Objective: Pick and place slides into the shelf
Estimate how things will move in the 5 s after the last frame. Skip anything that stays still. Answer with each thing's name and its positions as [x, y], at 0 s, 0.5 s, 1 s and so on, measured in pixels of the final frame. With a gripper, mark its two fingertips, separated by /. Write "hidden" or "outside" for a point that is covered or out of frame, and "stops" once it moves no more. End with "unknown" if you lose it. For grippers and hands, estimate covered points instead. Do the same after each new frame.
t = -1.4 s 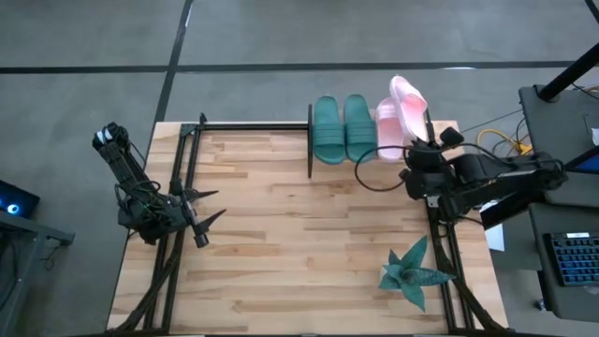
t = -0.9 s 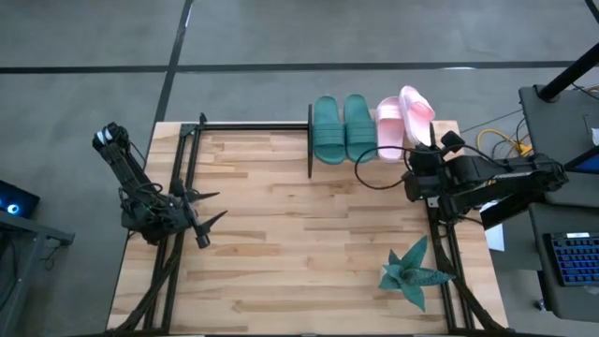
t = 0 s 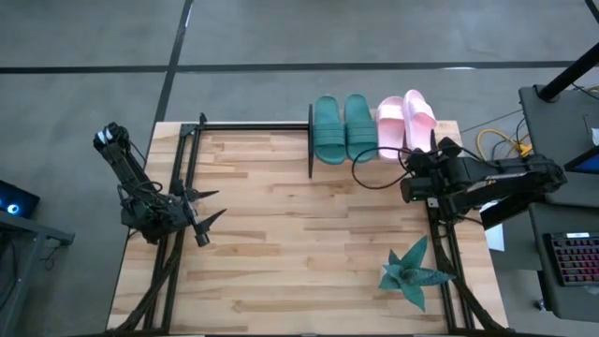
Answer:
robot's right gripper: [420, 155]/[420, 155] [413, 148]/[413, 147] [424, 144]/[424, 144] [425, 151]/[425, 151] [425, 143]/[425, 143] [420, 141]/[420, 141] [418, 160]/[419, 160] [417, 163]/[421, 160] [415, 162]/[422, 155] [417, 148]/[420, 142] [403, 165]/[406, 159]

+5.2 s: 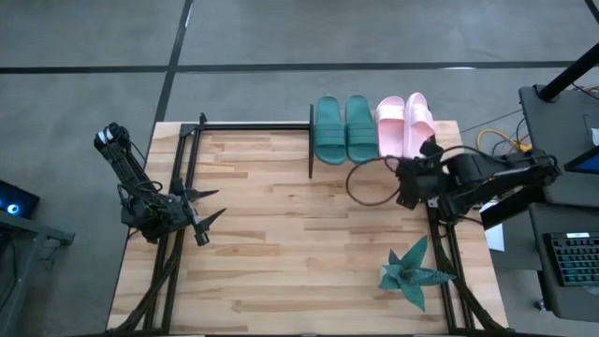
robot's right gripper: [400, 173]/[403, 167] [400, 179]/[403, 173] [375, 191]/[382, 174] [390, 161]/[397, 149] [417, 144]/[427, 133] [417, 133]/[429, 122] [390, 152]/[401, 139] [390, 246]/[396, 226] [378, 248]/[383, 232] [371, 180]/[382, 167] [400, 116]/[409, 105]

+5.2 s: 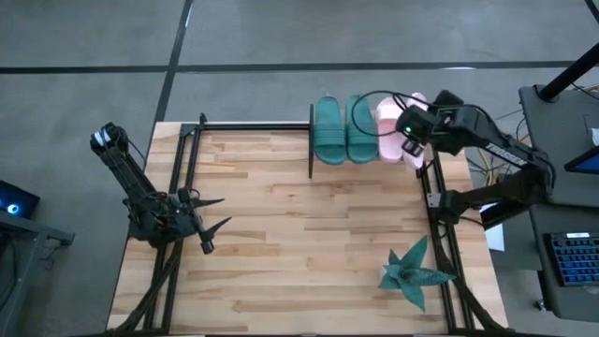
robot's right gripper: [418, 122]/[427, 112] [421, 140]/[426, 128] [418, 133]/[422, 122] [418, 125]/[422, 116] [420, 120]/[421, 116] [430, 115]/[430, 114] [428, 116]/[428, 116] [422, 122]/[422, 121] [423, 128]/[423, 128] [416, 134]/[416, 134] [420, 132]/[420, 132]

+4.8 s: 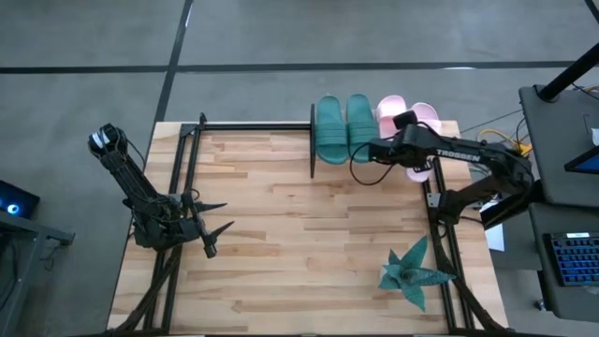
robot's right gripper: [417, 134]/[417, 134] [423, 126]/[423, 126] [427, 117]/[427, 117] [423, 113]/[423, 113] [415, 119]/[415, 119] [413, 121]/[412, 119] [416, 121]/[413, 112] [419, 121]/[416, 111] [423, 127]/[425, 116] [425, 137]/[428, 126] [421, 131]/[422, 122]

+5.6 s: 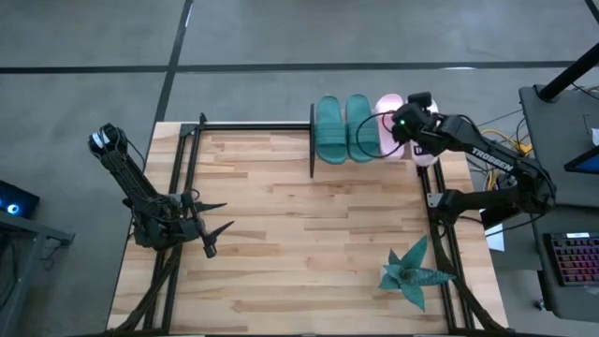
robot's right gripper: [417, 118]/[417, 117] [419, 124]/[419, 124] [419, 123]/[420, 119] [420, 121]/[425, 112] [427, 120]/[428, 120] [434, 121]/[434, 121] [431, 124]/[431, 124] [424, 137]/[424, 137] [422, 140]/[422, 140] [420, 135]/[420, 135] [403, 134]/[403, 134]

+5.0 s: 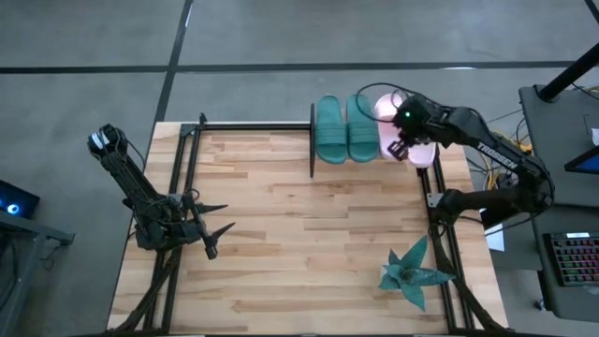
robot's right gripper: [403, 134]/[403, 134] [358, 139]/[358, 137] [334, 156]/[335, 144] [323, 147]/[322, 139] [326, 141]/[326, 134] [326, 138]/[326, 137] [326, 132]/[326, 132] [327, 136]/[327, 136] [334, 143]/[334, 143] [332, 147]/[332, 147] [329, 149]/[329, 149]

